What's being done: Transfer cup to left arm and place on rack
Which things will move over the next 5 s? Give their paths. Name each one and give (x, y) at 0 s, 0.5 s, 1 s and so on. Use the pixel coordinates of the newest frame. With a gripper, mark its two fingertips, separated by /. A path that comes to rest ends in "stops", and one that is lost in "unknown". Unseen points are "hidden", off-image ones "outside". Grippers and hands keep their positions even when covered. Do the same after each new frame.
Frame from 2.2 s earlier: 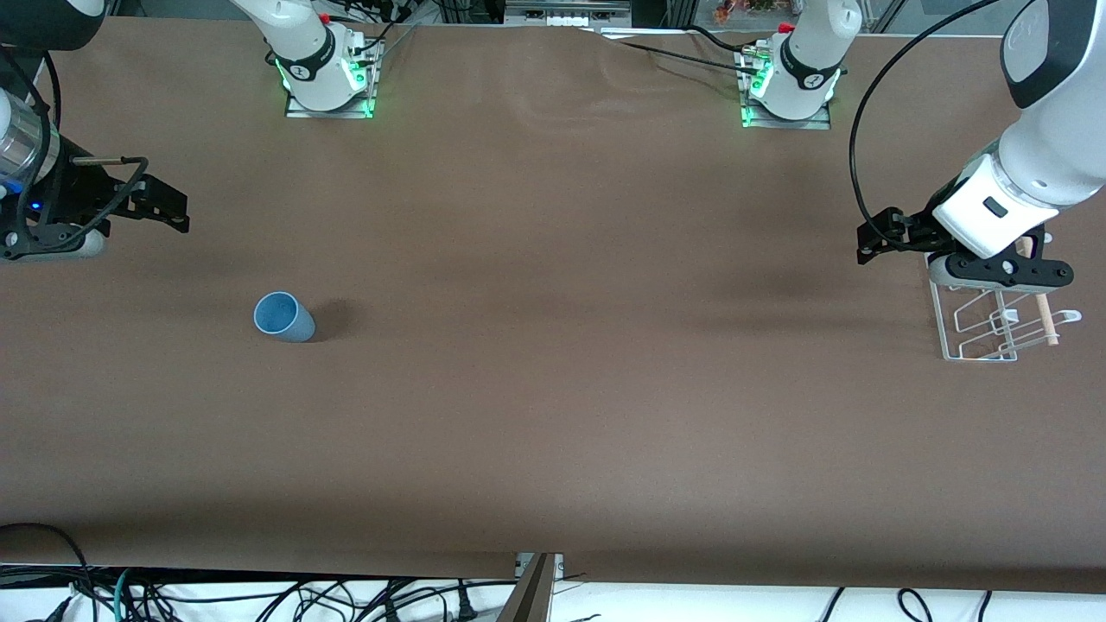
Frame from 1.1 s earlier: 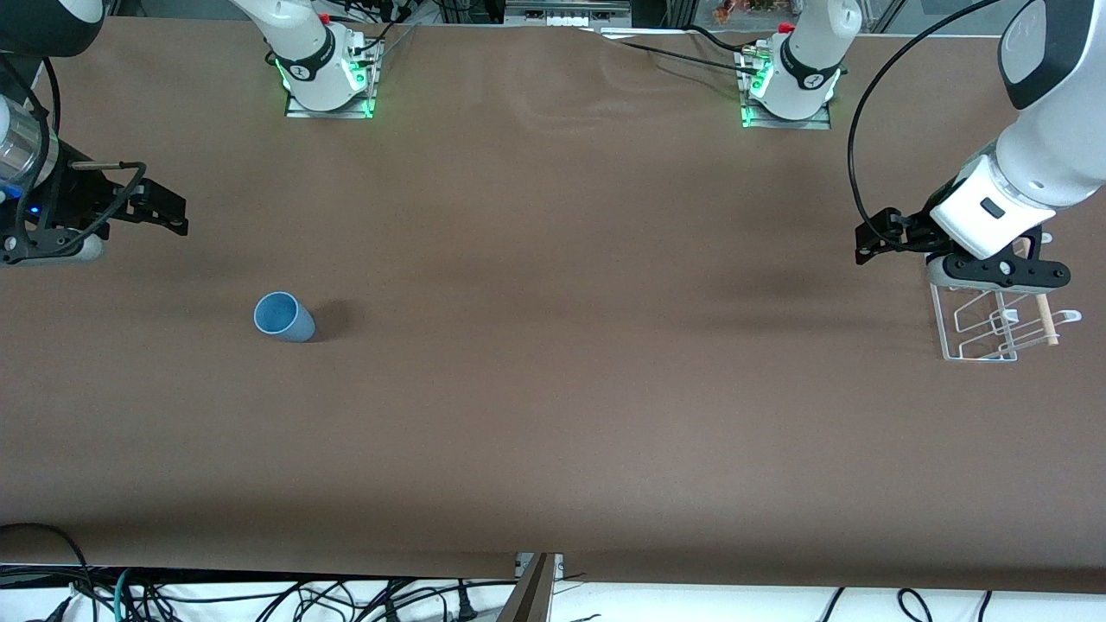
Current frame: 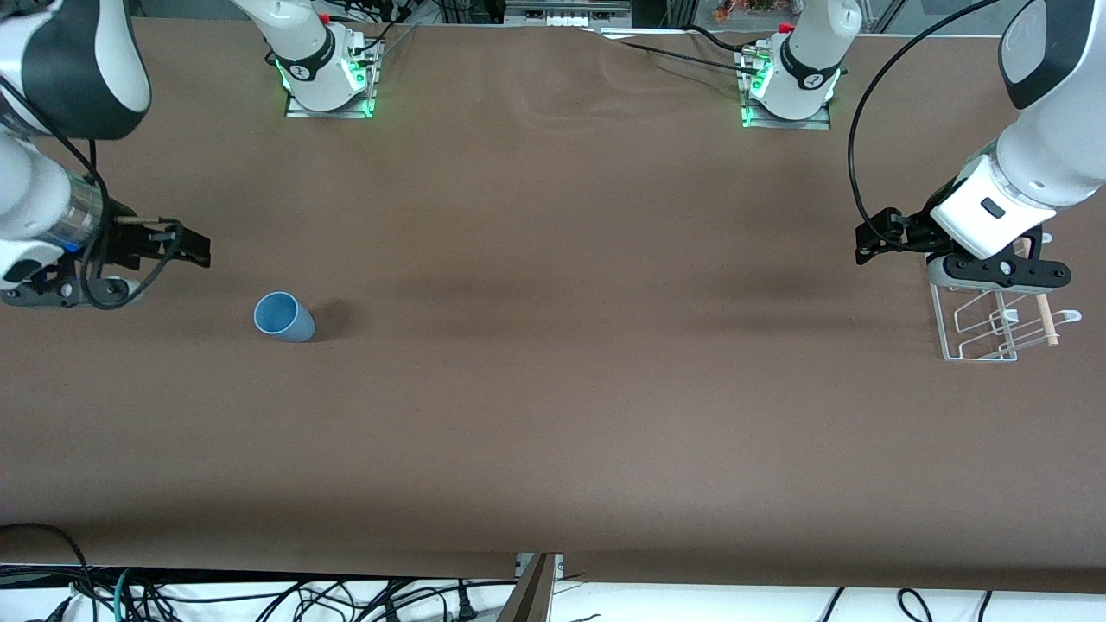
blue plastic cup: (283, 316) (283, 316) (283, 316) (283, 316) (283, 315) (288, 315) (331, 323) (454, 320) (565, 297) (622, 278) (633, 269)
robot's left gripper: (859, 258)/(924, 264) (859, 258)/(924, 264) (859, 257)/(924, 264) (857, 255)/(922, 261) (857, 254)/(921, 261) (856, 255)/(921, 261) (849, 259)/(912, 266) (817, 265)/(875, 278) (785, 265)/(823, 308) (744, 266)/(761, 325) (682, 246)/(684, 309)
robot's right gripper: (140, 263)/(204, 262) (192, 307)/(245, 307) (214, 312)/(263, 312) (226, 305)/(273, 305) (241, 313)/(277, 313) (262, 316)/(264, 316) (302, 326)/(305, 326) (438, 317)/(440, 318) (548, 296)/(550, 297) (603, 277)/(605, 277) (612, 267)/(614, 267)

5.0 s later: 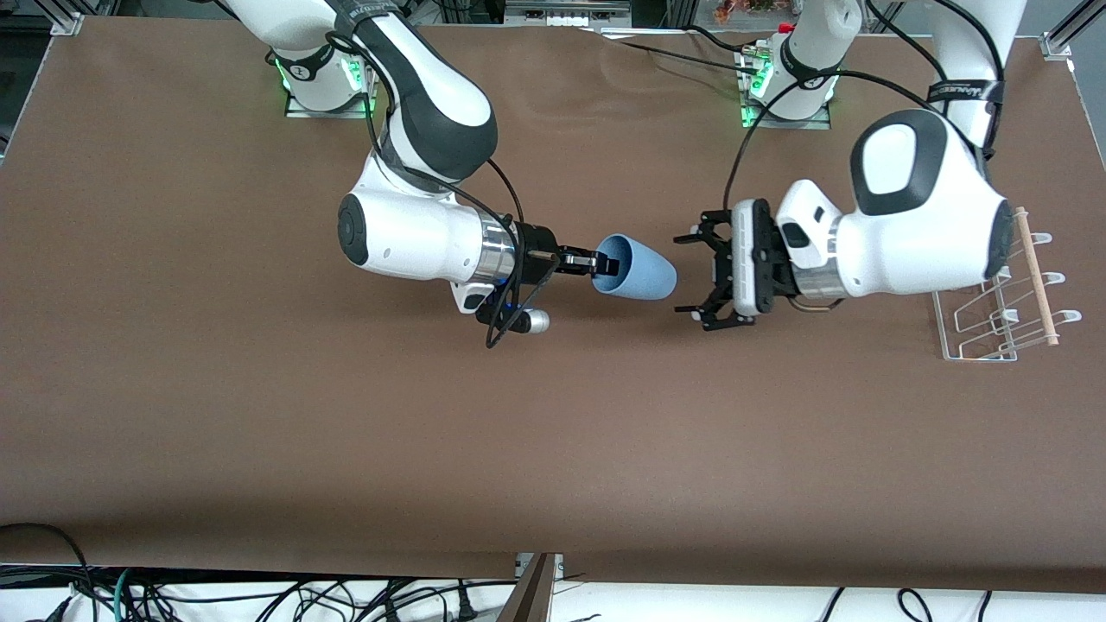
blue plastic cup: (634, 268) (632, 269) (633, 270) (647, 269) (689, 270) hidden hidden hidden hidden (1029, 212) (1017, 211)
robot's left gripper: (677, 244)/(678, 307) (647, 248)/(648, 307) (638, 254)/(639, 302) (650, 255)/(650, 303) (694, 251)/(695, 298) (764, 242)/(770, 286) (861, 231)/(878, 274) (944, 216)/(971, 255) (1020, 205)/(1059, 235) (1012, 196)/(1046, 225) (1007, 198)/(1037, 226)
robot's right gripper: (612, 267)/(614, 267) (613, 267)/(615, 267) (611, 269)/(614, 270) (580, 279)/(612, 283) (512, 296)/(551, 303) (373, 315)/(422, 319) (214, 307)/(277, 314) (107, 270)/(179, 277) (78, 251)/(153, 250) (90, 244)/(164, 242) (90, 244)/(164, 242)

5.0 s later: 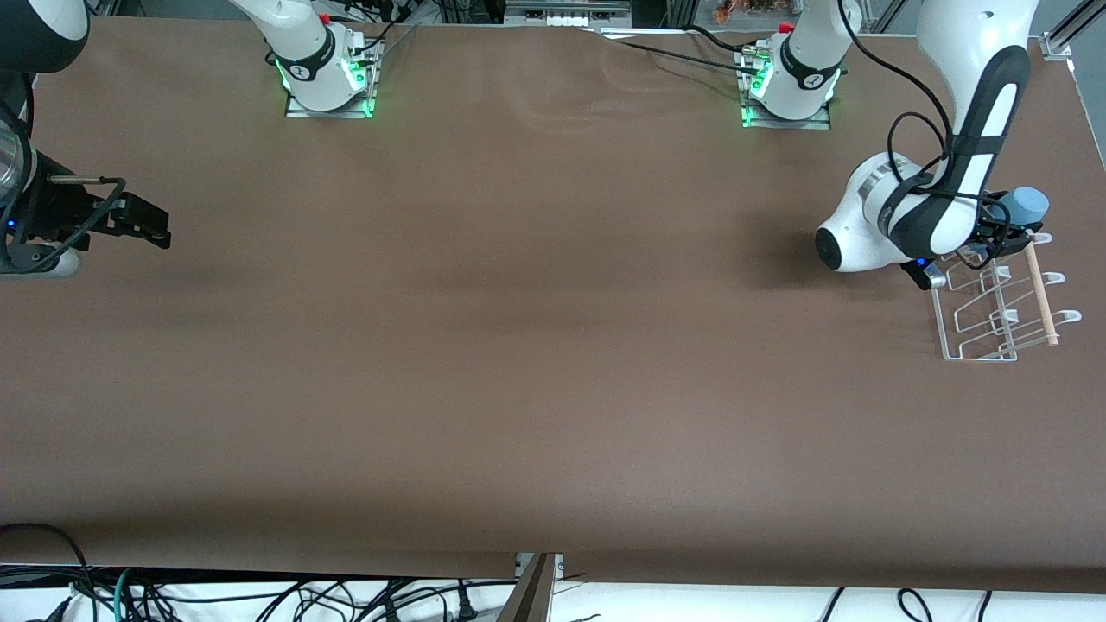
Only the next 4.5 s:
blue plastic cup: (1018, 211) (1011, 212) (999, 218) (988, 230) (985, 241) (985, 242) hidden hidden hidden hidden
robot's left gripper: (1007, 198)/(1037, 225) (1004, 197)/(1033, 224) (994, 209)/(1018, 238) (984, 215)/(1005, 245) (979, 214)/(1002, 248) (986, 217)/(1017, 252) (918, 218)/(975, 235) (851, 243)/(908, 248) (903, 277)/(970, 282) (893, 260)/(958, 264)

